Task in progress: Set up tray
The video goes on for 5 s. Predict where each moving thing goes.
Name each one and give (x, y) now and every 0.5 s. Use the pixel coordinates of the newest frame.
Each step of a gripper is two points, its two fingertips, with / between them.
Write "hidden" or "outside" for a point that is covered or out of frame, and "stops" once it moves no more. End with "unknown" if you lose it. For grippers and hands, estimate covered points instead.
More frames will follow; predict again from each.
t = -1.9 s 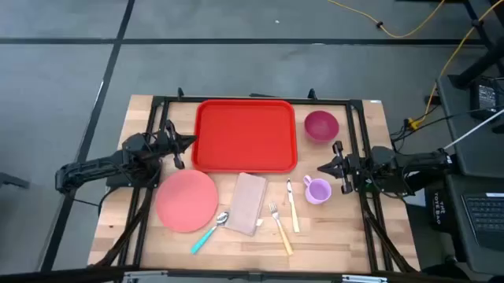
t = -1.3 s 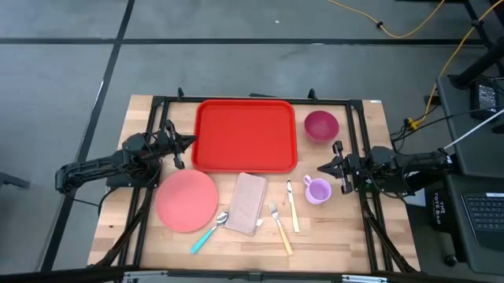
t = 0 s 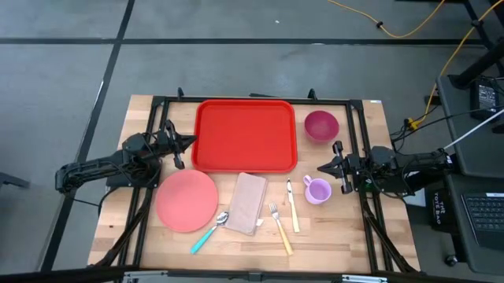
robot's left gripper: (198, 137)/(198, 137) (198, 137)/(198, 137) (198, 137)/(198, 137) (198, 137)/(198, 137) (198, 137)/(198, 137) (198, 137)/(198, 137) (198, 137)/(198, 137) (201, 142)/(201, 142) (209, 139)/(209, 139) (208, 133)/(208, 133) (209, 138)/(209, 138)
robot's right gripper: (318, 169)/(318, 169) (318, 169)/(318, 169) (318, 169)/(318, 169) (318, 169)/(318, 169) (318, 169)/(318, 169) (318, 157)/(318, 157) (318, 156)/(318, 156) (318, 146)/(319, 145) (313, 139)/(314, 138) (314, 138)/(314, 137) (311, 142)/(312, 141)

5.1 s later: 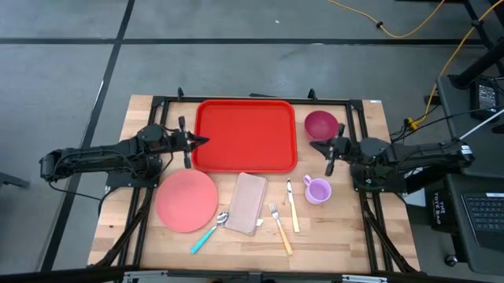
robot's right gripper: (310, 144)/(310, 143) (305, 151)/(305, 151) (307, 168)/(307, 168) (314, 181)/(314, 181) (328, 182)/(328, 181) (330, 184)/(331, 183) (332, 184)/(333, 184) (331, 192)/(336, 187) (330, 193)/(335, 189) (326, 192)/(332, 189) (326, 192)/(332, 189)

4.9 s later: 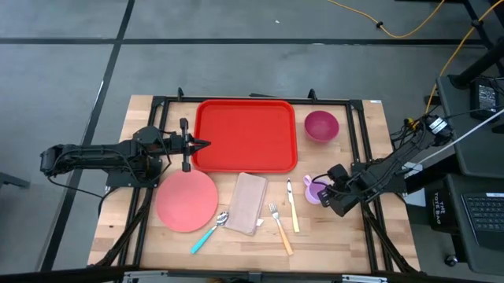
lilac mug: (317, 190) (317, 191) (316, 191) (319, 186) (313, 173) (301, 163) (289, 152) (278, 148) (266, 143) stops
robot's left gripper: (211, 143)/(211, 143) (211, 143)/(211, 143) (211, 143)/(211, 143) (211, 143)/(211, 143) (211, 142)/(211, 143) (216, 134)/(217, 141) (234, 135)/(235, 145) (247, 138)/(248, 149) (250, 143)/(251, 153) (250, 140)/(251, 150) (249, 140)/(250, 147)
robot's right gripper: (326, 192)/(332, 188) (327, 190)/(331, 188) (328, 187)/(328, 187) (330, 180)/(330, 180) (322, 165)/(322, 164) (310, 153)/(310, 152) (296, 138)/(296, 138) (282, 135)/(282, 134) (272, 132)/(272, 132) stops

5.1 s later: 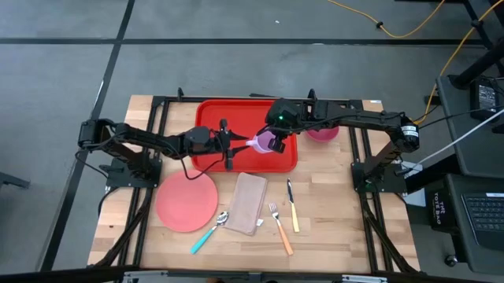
lilac mug: (264, 141) (264, 141) (264, 141) (261, 139) (255, 135) (250, 132) (242, 131) (237, 129) (228, 123) (221, 116) (220, 112)
robot's left gripper: (249, 139)/(250, 145) (250, 142)/(250, 146) (250, 142)/(250, 144) (250, 142)/(250, 144) (246, 141)/(246, 143) (232, 132)/(233, 134) (225, 133)/(225, 135) (222, 129)/(222, 132) (212, 125)/(212, 127) (206, 120)/(206, 122) (205, 113)/(206, 115)
robot's right gripper: (270, 130)/(270, 130) (270, 130)/(270, 130) (270, 131)/(270, 131) (270, 134)/(272, 129) (273, 127)/(274, 121) (282, 128)/(282, 127) (282, 146)/(282, 145) (282, 155)/(282, 155) stops

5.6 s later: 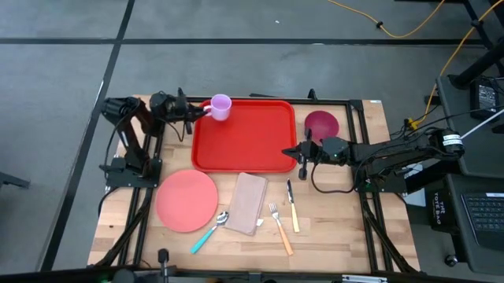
robot's left gripper: (207, 111)/(208, 113) (207, 110)/(207, 112) (205, 112)/(206, 114) (206, 112)/(207, 114) (206, 111)/(207, 114) (204, 107)/(206, 111) (205, 103)/(207, 107) (211, 106)/(212, 111) (211, 119)/(213, 124) (218, 139)/(219, 143) (218, 154)/(218, 154)

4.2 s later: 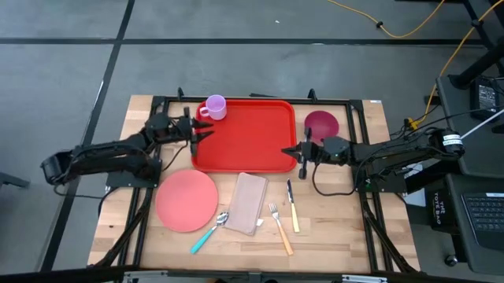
robot's left gripper: (214, 126)/(215, 131) (219, 148)/(219, 149) (218, 158)/(218, 158) (220, 175)/(220, 175) (218, 196)/(218, 196) (209, 217)/(209, 217) (196, 235)/(196, 235) (194, 238)/(194, 238) (193, 239)/(193, 240) (189, 235)/(193, 243) (186, 232)/(188, 241)

